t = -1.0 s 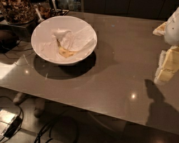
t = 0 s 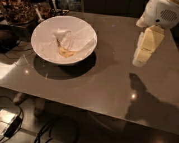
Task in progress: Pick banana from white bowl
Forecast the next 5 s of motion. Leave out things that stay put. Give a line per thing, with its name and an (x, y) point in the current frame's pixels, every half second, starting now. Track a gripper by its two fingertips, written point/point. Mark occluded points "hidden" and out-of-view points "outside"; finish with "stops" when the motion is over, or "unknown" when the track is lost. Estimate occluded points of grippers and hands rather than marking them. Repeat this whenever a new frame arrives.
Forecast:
robot gripper: (138, 65)/(137, 25) (122, 60)/(122, 20) (107, 56)/(107, 15) (92, 53)/(92, 13) (77, 53)/(77, 15) (74, 52)/(75, 17) (70, 50)/(76, 22) (71, 52)/(79, 30) (71, 52)/(79, 39) (71, 53)/(78, 42) (71, 54)/(77, 45)

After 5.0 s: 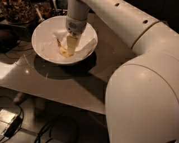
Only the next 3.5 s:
yellow banana: (69, 53) (69, 53) (70, 53) (70, 53) (71, 52) (72, 50) (71, 47) (75, 46)
robot gripper: (71, 54)/(77, 45) (71, 57)/(77, 49) (73, 58)/(79, 51) (75, 58)/(78, 52) (75, 57)/(78, 51) (75, 57)/(78, 50) (76, 55)/(79, 46) (83, 56)/(84, 45)

